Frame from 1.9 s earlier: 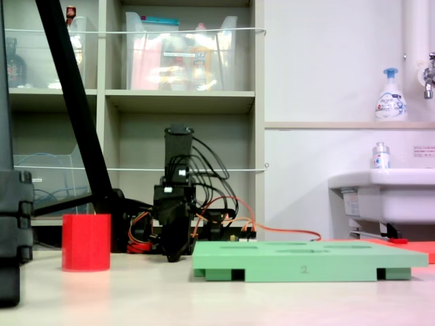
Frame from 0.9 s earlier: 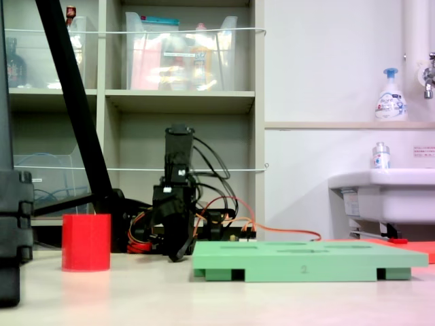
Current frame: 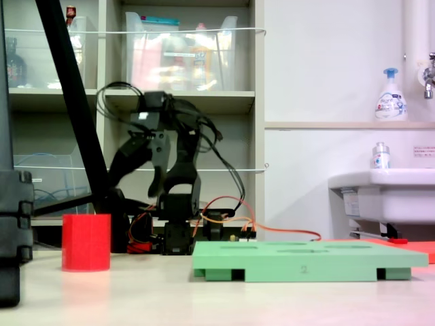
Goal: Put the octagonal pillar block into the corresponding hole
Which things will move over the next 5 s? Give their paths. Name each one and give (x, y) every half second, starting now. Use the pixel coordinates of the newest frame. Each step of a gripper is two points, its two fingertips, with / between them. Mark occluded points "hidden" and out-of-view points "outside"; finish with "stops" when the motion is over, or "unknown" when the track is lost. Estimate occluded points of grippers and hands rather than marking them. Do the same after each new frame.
red octagonal block: (86, 242) (86, 242) (86, 242) (86, 242) (90, 240) (108, 229) (160, 191) (263, 176) (317, 198) (339, 208) (342, 215)
black robot gripper: (109, 188)/(152, 196) (58, 163)/(124, 201) (52, 189)/(124, 226) (36, 212)/(120, 249) (55, 225)/(120, 243) (84, 215)/(138, 225) (138, 180)/(188, 187) (237, 172)/(290, 169) (289, 197)/(340, 187) (311, 211)/(361, 194) (313, 219)/(364, 203)

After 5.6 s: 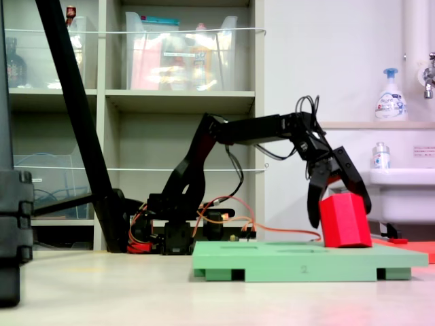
red octagonal block: (345, 223) (344, 220) (342, 216) (341, 212) (342, 216) (346, 222) (347, 221) (347, 220) (341, 211) (338, 211) (341, 220)
black robot gripper: (315, 228)/(368, 213) (314, 223)/(366, 209) (312, 218)/(365, 204) (311, 213)/(363, 199) (312, 218)/(365, 206) (315, 225)/(368, 213) (316, 222)/(369, 209) (317, 220)/(370, 206) (312, 208)/(364, 195) (311, 204)/(362, 192) (315, 211)/(367, 202)

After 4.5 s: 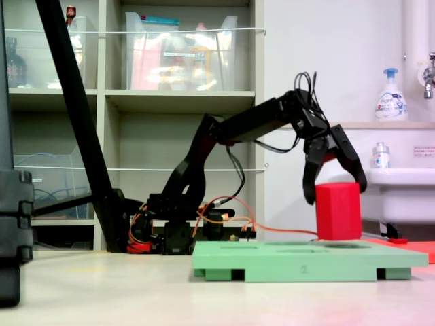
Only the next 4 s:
red octagonal block: (338, 211) (341, 220) (348, 232) (349, 241) stops
black robot gripper: (311, 204)/(362, 192) (315, 211)/(367, 202) (323, 223)/(374, 214) (308, 211)/(368, 210) (257, 140)/(303, 146) (191, 120)/(200, 122) (152, 194)/(167, 195) (158, 225)/(167, 225) (163, 255)/(168, 254)

